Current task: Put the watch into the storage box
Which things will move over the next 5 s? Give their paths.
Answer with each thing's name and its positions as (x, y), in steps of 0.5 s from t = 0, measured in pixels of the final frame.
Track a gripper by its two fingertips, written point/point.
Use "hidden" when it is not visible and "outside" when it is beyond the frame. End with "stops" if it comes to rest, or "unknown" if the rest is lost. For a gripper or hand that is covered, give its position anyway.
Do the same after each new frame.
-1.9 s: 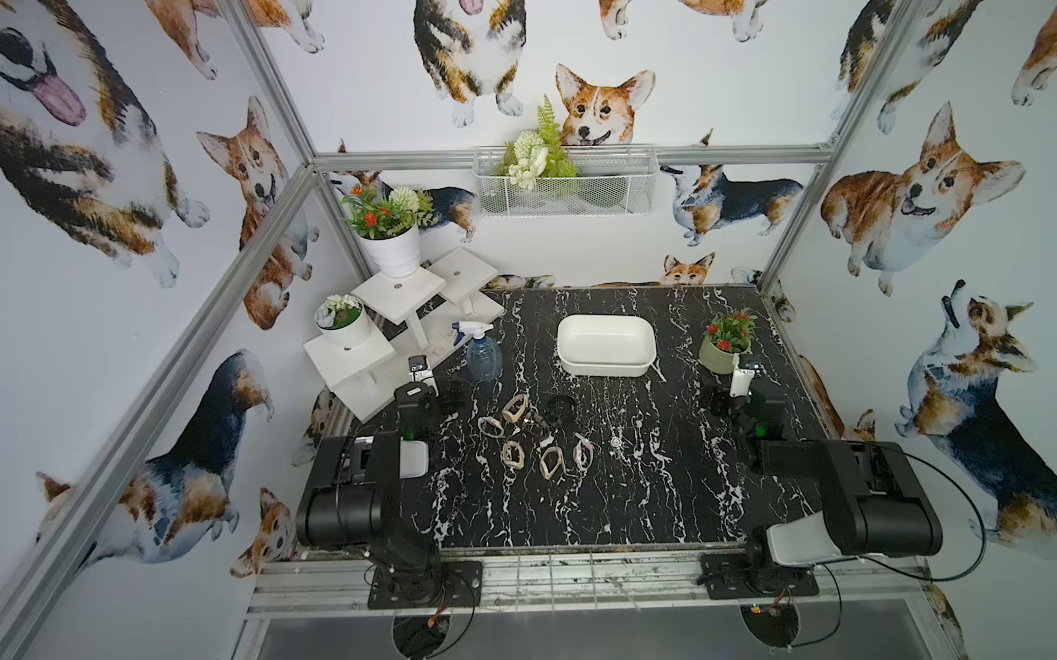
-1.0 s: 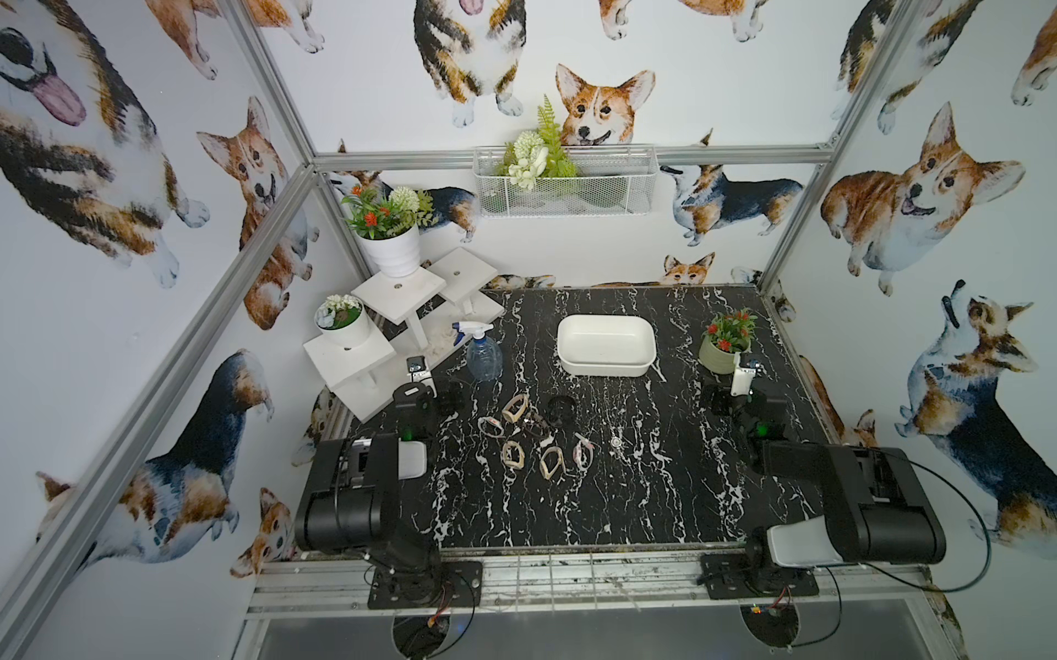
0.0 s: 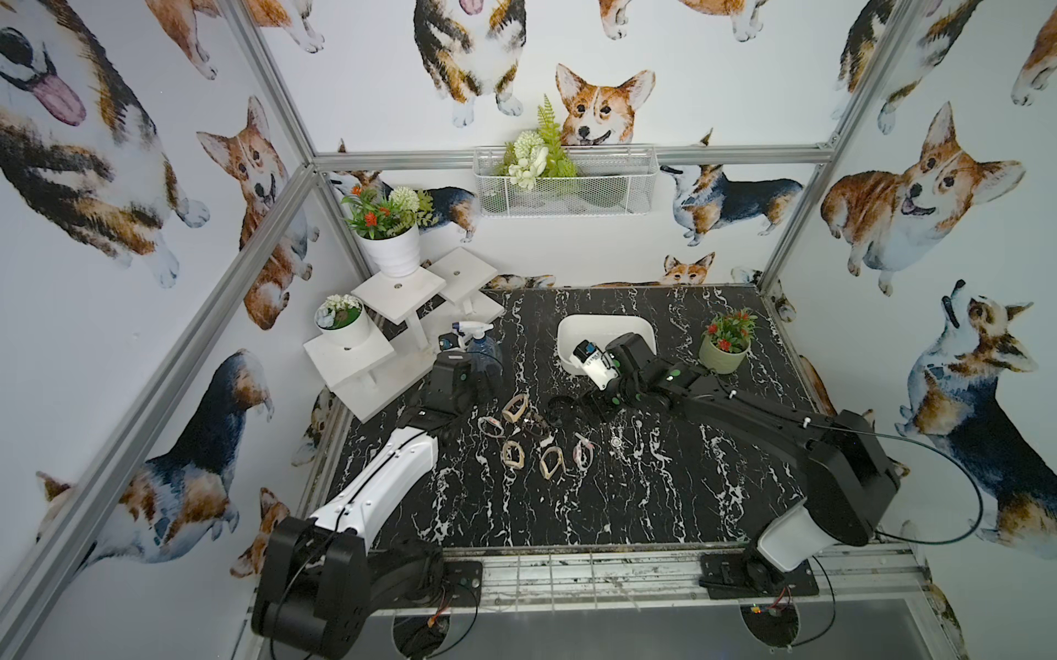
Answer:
chunky black watch: (561, 408) (561, 408) (561, 408) (561, 409) (562, 397) (578, 344) (585, 329) (582, 333) (579, 335) (577, 336) (582, 349)
left gripper: (469, 383)/(491, 384) (472, 387)/(493, 389) (472, 388)/(494, 389) (472, 388)/(494, 389) (475, 387)/(497, 389) (497, 378)/(514, 384) (504, 381)/(520, 389) (503, 388)/(519, 396) stops
right gripper: (581, 413)/(578, 396) (562, 417)/(555, 403) (559, 419)/(551, 407) (559, 417)/(553, 410) (562, 402)/(558, 397) (578, 351)/(575, 344) (584, 334)/(582, 328) (580, 338)/(579, 332) (577, 341)/(575, 334) (575, 344)/(572, 338) (583, 361)/(579, 355)

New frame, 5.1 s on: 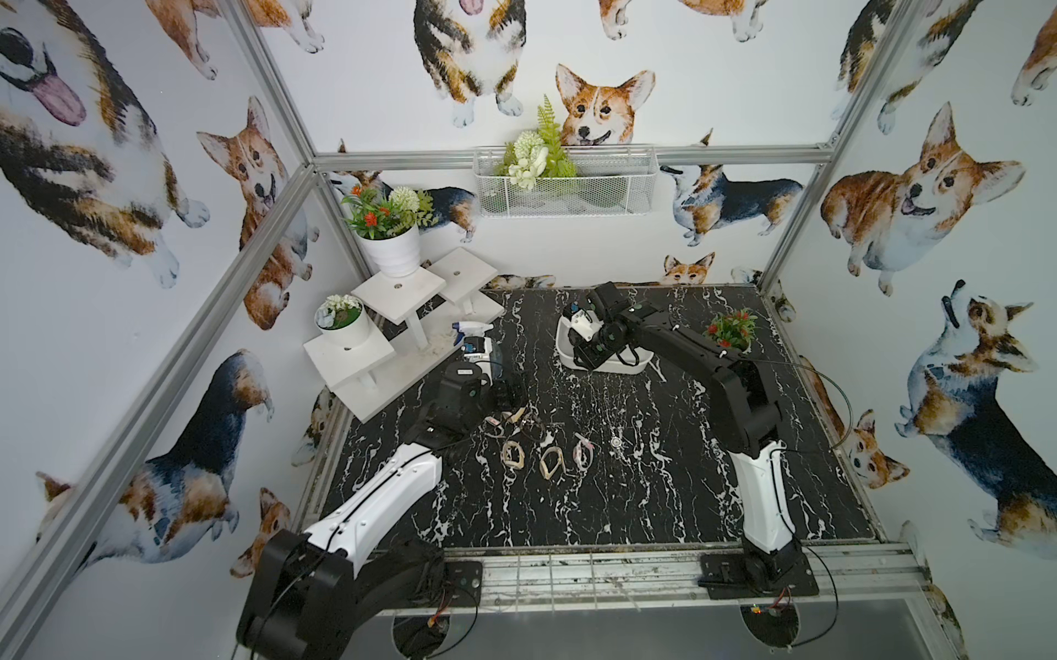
white storage box: (604, 342) (604, 343) (614, 363) (603, 382) stops
left gripper: (507, 394)/(524, 403) (507, 394)/(524, 403) (507, 394)/(524, 403) (507, 394)/(523, 403) (506, 394)/(522, 403) (524, 394)/(532, 409) (539, 394)/(543, 411) stops
right gripper: (585, 363)/(580, 358) (591, 368)/(585, 363) (593, 375)/(586, 370) (589, 401)/(576, 392) (588, 400)/(574, 390) (634, 437)/(622, 426) (647, 460)/(635, 448) (635, 461)/(624, 449) (625, 463)/(613, 451) (617, 462)/(611, 457) (619, 465)/(614, 460)

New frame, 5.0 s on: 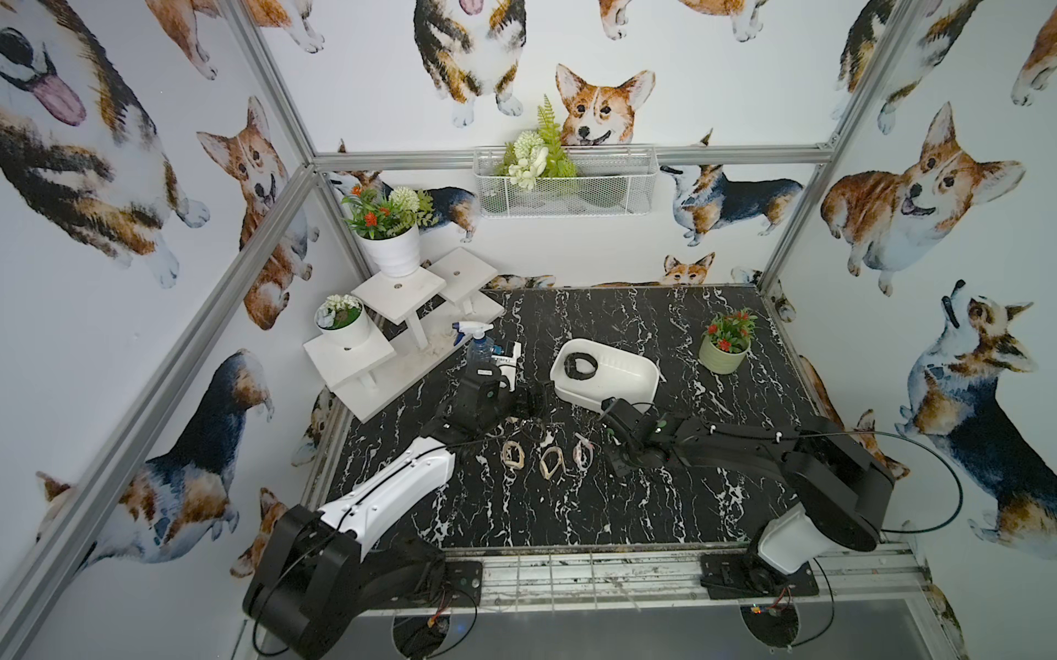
small silver watch: hidden (623, 431) (623, 388) (613, 373) (606, 376) (606, 376) hidden hidden hidden hidden hidden
left gripper: (538, 394)/(542, 411) (533, 394)/(537, 411) (537, 393)/(540, 410) (538, 393)/(542, 409) (538, 393)/(542, 409) (535, 394)/(538, 410) (509, 389)/(521, 400) (480, 382)/(500, 386) stops
right gripper: (619, 465)/(614, 460) (629, 442)/(624, 436) (627, 399)/(623, 392) (617, 381)/(614, 375) (613, 383)/(606, 370) (613, 373)/(605, 358) (596, 384)/(587, 370) (565, 415)/(554, 404) (546, 421)/(537, 411) (543, 423)/(536, 414) (548, 413)/(544, 408)

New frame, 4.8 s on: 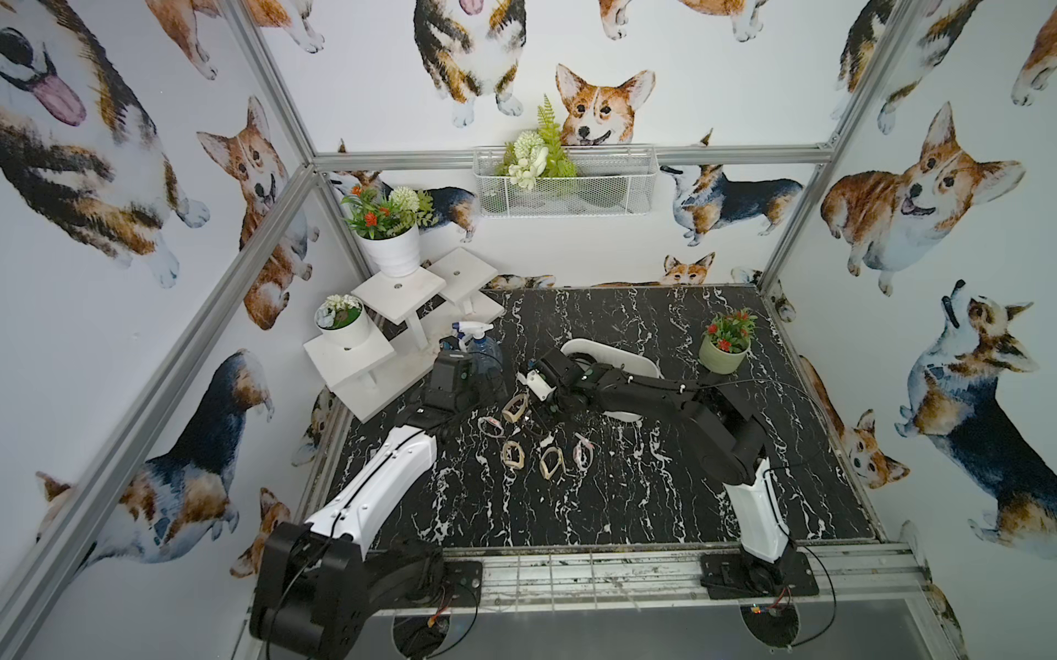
slim dark watch: (540, 416) (553, 396) (621, 380) (624, 380) (626, 381) (628, 381) (628, 381) hidden hidden (628, 381) (628, 381)
left gripper: (472, 388)/(492, 391) (487, 388)/(505, 394) (565, 386)/(558, 404) (575, 390)/(567, 410) (576, 391)/(568, 411) (574, 389)/(566, 409) (559, 385)/(555, 405) (499, 391)/(515, 398) stops
right gripper: (542, 419)/(538, 414) (560, 399)/(555, 394) (626, 381)/(623, 375) (626, 380)/(623, 373) (626, 381)/(623, 374) (629, 382)/(619, 369) (625, 370)/(615, 355) (602, 419)/(591, 406) (593, 448)/(582, 436) (587, 465)/(576, 454) (583, 462)/(576, 455)

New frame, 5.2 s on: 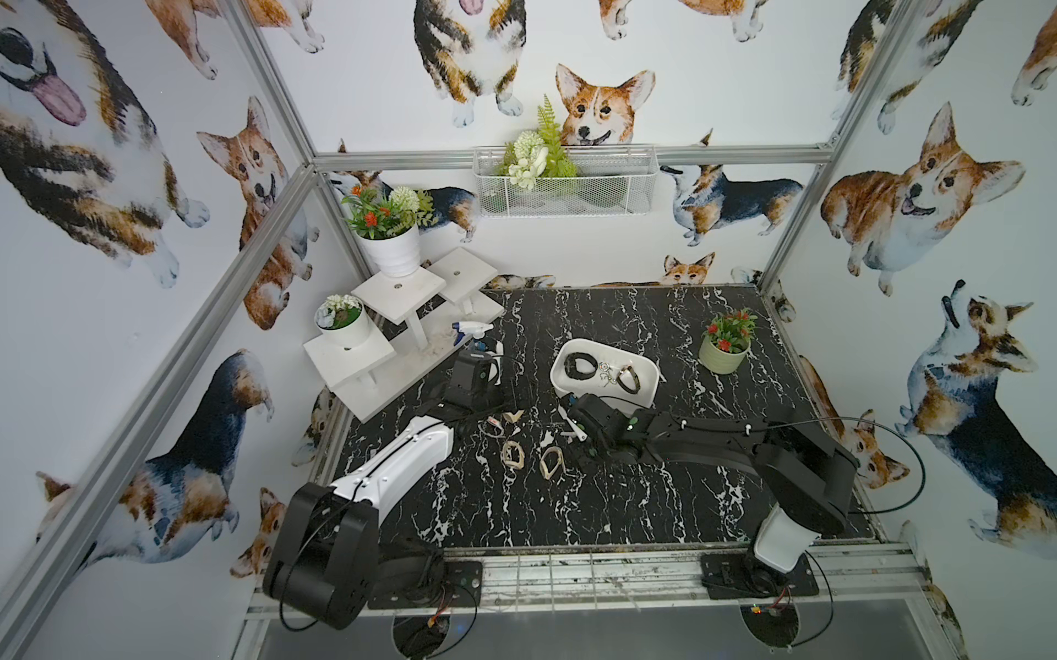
pink watch: hidden (593, 393) (590, 381) (578, 385) (571, 386) (571, 386) hidden hidden hidden hidden hidden
beige watch: (515, 408) (515, 408) (515, 408) (515, 408) (515, 408) (515, 408) (515, 408) (515, 408) hidden (519, 409) (551, 388)
left gripper: (500, 396)/(517, 403) (538, 396)/(538, 414) (548, 398)/(547, 416) (542, 396)/(541, 414) (540, 396)/(540, 414) (513, 392)/(525, 404) (471, 390)/(491, 390) (461, 397)/(482, 390) (465, 397)/(485, 388) (463, 396)/(483, 386) (480, 397)/(499, 395)
right gripper: (581, 460)/(576, 455) (598, 404)/(593, 398) (595, 388)/(590, 381) (583, 392)/(578, 385) (580, 396)/(570, 384) (577, 388)/(566, 376) (548, 404)/(536, 392) (522, 415)/(512, 404) (519, 417)/(511, 408) (523, 417)/(517, 412) (557, 396)/(552, 389)

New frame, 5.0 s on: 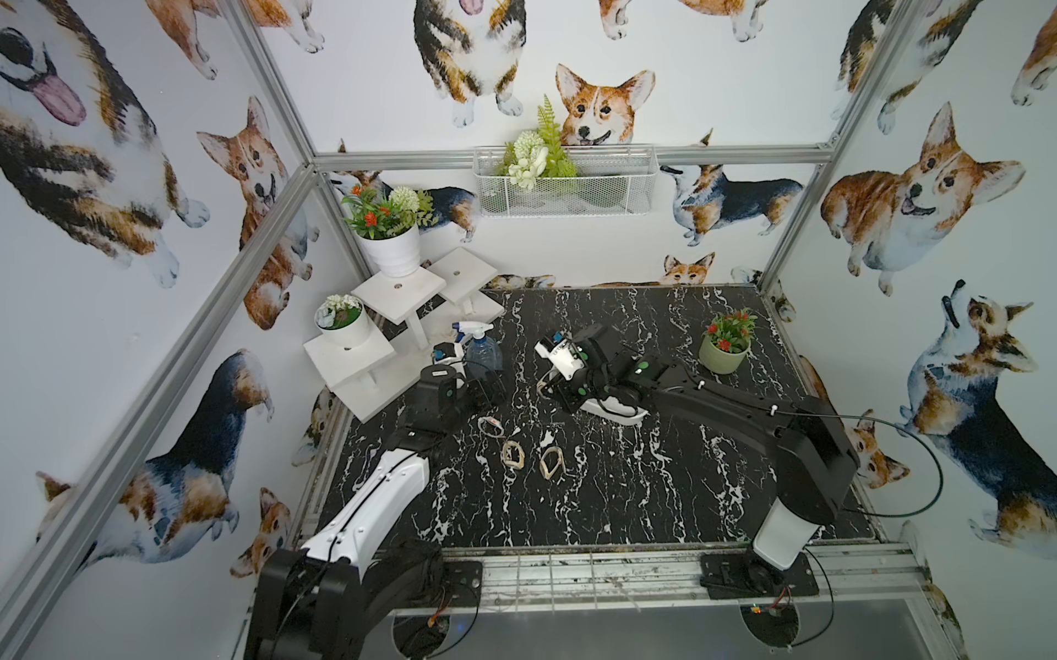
beige watch: (548, 388) (590, 384) (588, 389) (588, 391) (593, 390) hidden hidden hidden hidden (593, 389) (593, 389)
pale grey watch: (491, 427) (491, 427) (491, 427) (491, 427) (491, 427) (491, 427) (491, 427) (492, 427) (493, 423) (536, 391) (588, 384)
left gripper: (477, 398)/(497, 394) (520, 393)/(525, 408) (519, 396)/(524, 411) (509, 394)/(520, 406) (484, 371)/(503, 375) (479, 391)/(497, 392) (483, 410)/(499, 407) (491, 422)/(499, 419) (493, 419)/(500, 415) (535, 387)/(542, 384) (588, 381)/(594, 378)
right gripper: (555, 396)/(550, 389) (590, 389)/(586, 383) (588, 396)/(585, 389) (588, 401)/(580, 388) (574, 387)/(564, 374) (557, 400)/(546, 388) (546, 409)/(535, 397) (540, 414)/(528, 403) (544, 412)/(532, 399) (580, 401)/(572, 387) (622, 401)/(615, 385)

